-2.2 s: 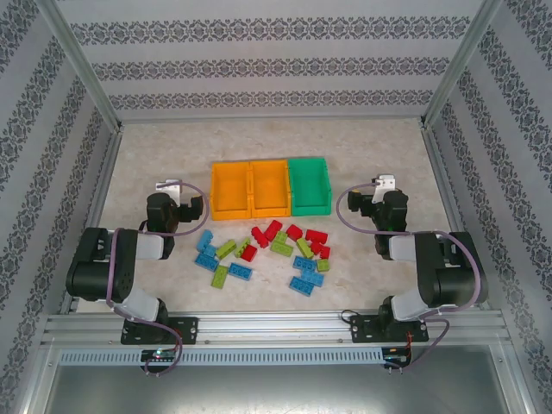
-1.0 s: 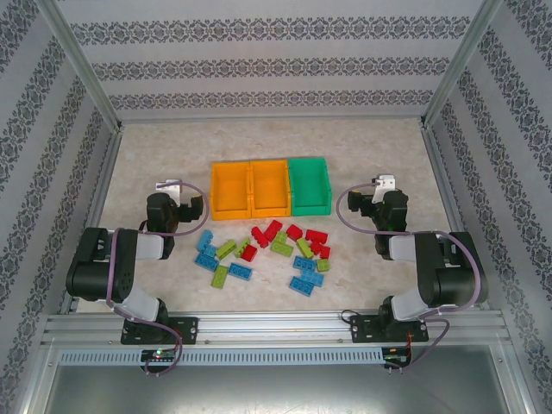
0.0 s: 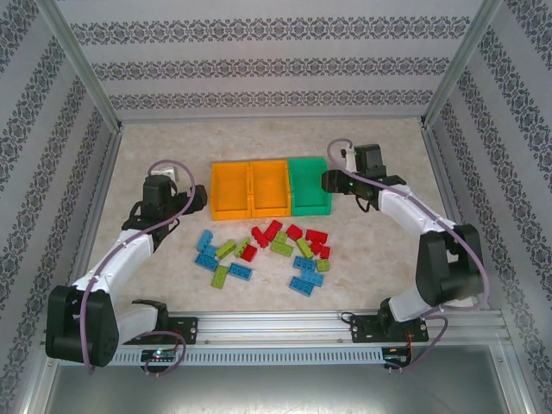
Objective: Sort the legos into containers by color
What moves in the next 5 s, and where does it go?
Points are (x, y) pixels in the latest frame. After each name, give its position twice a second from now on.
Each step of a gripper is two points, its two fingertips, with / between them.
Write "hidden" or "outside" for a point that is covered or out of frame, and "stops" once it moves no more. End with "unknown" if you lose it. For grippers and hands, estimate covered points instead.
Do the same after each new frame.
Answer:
orange bin: (231, 190) (233, 188) (240, 183) (248, 176) stops
orange bin: (270, 188) (273, 186) (279, 182) (286, 178) stops
green bin: (310, 186) (312, 185) (318, 183) (325, 180) stops
long blue brick: (204, 241) (204, 241) (204, 241) (204, 241) hidden hidden hidden hidden hidden (250, 181) (252, 181)
robot's left gripper: (171, 196)/(200, 191) (178, 205)/(206, 199) (184, 205)/(212, 200) (186, 227)/(213, 222) (188, 244)/(213, 240) (192, 242)/(213, 239) (198, 240)/(208, 238) (201, 222)/(208, 221) (233, 170)/(239, 169) (243, 167)/(251, 165) (241, 170)/(256, 166)
robot's right gripper: (326, 180)/(346, 181) (324, 189)/(334, 191) (338, 186)/(342, 186) (332, 184)/(350, 186) (339, 183)/(358, 187) (340, 189)/(359, 193) (341, 192)/(360, 196) (336, 200)/(356, 203) (320, 222)/(339, 221) (311, 238)/(331, 236) (310, 240)/(330, 238)

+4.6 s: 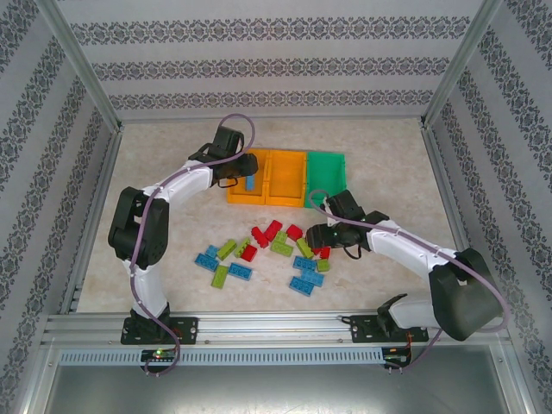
long red brick: (317, 236) (317, 236) (314, 233) (310, 230) (313, 224) (326, 198) (326, 192) stops
robot's left gripper: (243, 167)/(253, 166) (240, 171)/(256, 168) (233, 179)/(250, 176) (229, 187)/(247, 183) (227, 190)/(245, 186) (226, 191)/(244, 187) (218, 199)/(237, 195) (206, 223)/(225, 219) (219, 239)/(237, 242) (222, 240)/(238, 244) (225, 239)/(239, 243)
robot's right gripper: (312, 240)/(331, 238) (309, 239)/(329, 236) (315, 240)/(327, 237) (312, 237)/(321, 235) (316, 231)/(324, 230) (331, 208)/(338, 208) (323, 193)/(339, 195) (317, 185)/(337, 188) (322, 183)/(342, 187) (324, 184)/(344, 189) (326, 185)/(347, 190)

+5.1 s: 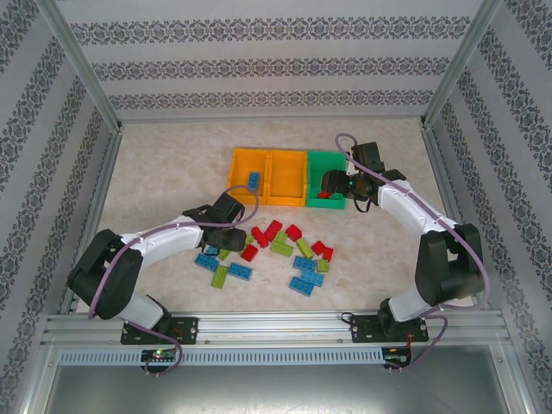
long green brick: (227, 250) (226, 250) (226, 250) (245, 224) (264, 198) (277, 184) (283, 187) stops
small red brick: (294, 232) (294, 232) (294, 232) (294, 232) (294, 232) (294, 232) hidden hidden hidden (313, 199) hidden
robot's left gripper: (224, 239)/(239, 243) (215, 246)/(231, 249) (223, 243)/(236, 245) (226, 244)/(232, 246) (246, 203)/(253, 205) (281, 174)/(287, 175) (279, 169)/(295, 169) (260, 172)/(282, 170) (243, 183)/(266, 180) (237, 187)/(261, 184) (234, 201)/(258, 198)
robot's right gripper: (326, 185)/(347, 190) (327, 187)/(347, 191) (327, 188)/(347, 192) (327, 192)/(348, 196) (318, 207)/(338, 208) (304, 233)/(323, 230) (292, 236)/(310, 230) (287, 237)/(303, 230) (293, 236)/(300, 233) (311, 207)/(319, 205) (322, 194)/(330, 194)

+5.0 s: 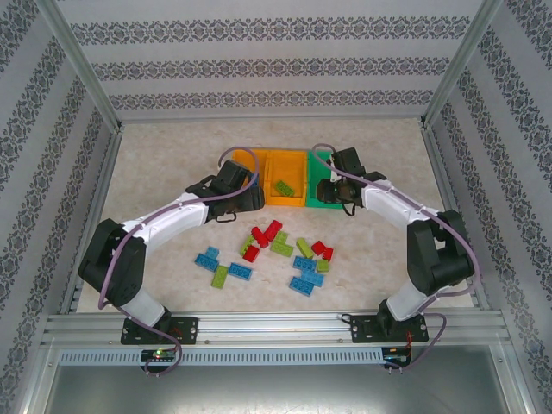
long green brick: (304, 248) (304, 248) (304, 248) (304, 246) (304, 233) (303, 213) (296, 181) (295, 175) stops
robot's left gripper: (234, 201)/(258, 198) (236, 205)/(260, 204) (241, 210)/(266, 214) (226, 210)/(254, 212) (215, 208)/(245, 209) (207, 212)/(238, 212) (191, 239)/(222, 233) (187, 252)/(217, 241) (192, 269)/(219, 255) (200, 266)/(220, 255) (203, 267)/(217, 258)
robot's right gripper: (322, 193)/(330, 194) (318, 189)/(335, 192) (302, 209)/(320, 206) (296, 248)/(310, 242) (299, 245)/(305, 242) (301, 203)/(306, 202) (294, 177)/(300, 177) (285, 168)/(301, 169) (285, 166)/(302, 168) (288, 170)/(305, 172) (290, 170)/(307, 172)

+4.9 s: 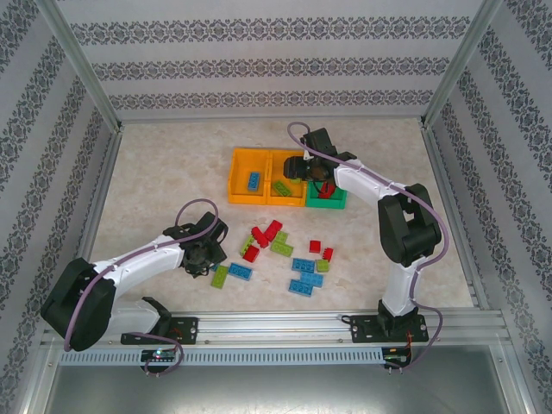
long blue brick: (207, 262) (206, 263) (204, 260) (223, 220) (242, 181) (243, 179) (241, 182) stops
small red brick: (328, 254) (328, 254) (328, 254) (328, 254) (328, 254) (328, 254) (327, 241) (325, 220) (324, 199) hidden hidden
robot's left gripper: (202, 267)/(218, 258) (202, 265)/(213, 258) (199, 260)/(208, 255) (212, 221)/(223, 217) (237, 174)/(248, 173) (241, 168)/(253, 168) (238, 173)/(255, 173) (230, 179)/(249, 178) (221, 192)/(240, 191) (213, 199)/(233, 197) (216, 220)/(236, 219)
robot's right gripper: (289, 170)/(306, 172) (291, 170)/(308, 173) (292, 169)/(310, 171) (303, 169)/(321, 171) (320, 215)/(339, 217) (322, 240)/(339, 244) (323, 252)/(336, 255) (327, 248)/(333, 249) (325, 199)/(330, 200) (324, 182)/(329, 183) (315, 173)/(331, 177)

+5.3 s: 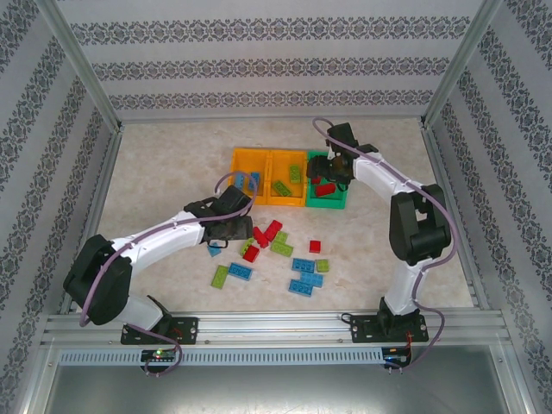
small blue brick: (214, 249) hidden hidden hidden hidden hidden (253, 185) (255, 191) stops
small red brick: (315, 247) (315, 247) (315, 247) (315, 247) (315, 247) (315, 247) (315, 247) (317, 240) hidden hidden (323, 173)
robot's left gripper: (226, 230)/(245, 229) (208, 244)/(231, 241) (200, 252)/(225, 242) (206, 255)/(220, 249) (214, 230)/(223, 227) (230, 178)/(240, 176) (237, 174)/(250, 172) (228, 182)/(251, 178) (216, 201)/(240, 198) (212, 218)/(238, 216) (222, 231)/(247, 234)
robot's right gripper: (313, 173)/(333, 177) (313, 172)/(335, 174) (313, 174)/(335, 176) (315, 175)/(337, 177) (324, 197)/(346, 198) (310, 228)/(330, 230) (309, 245)/(326, 247) (313, 244)/(322, 245) (325, 182)/(333, 184) (324, 165)/(332, 167) (323, 167)/(332, 169)

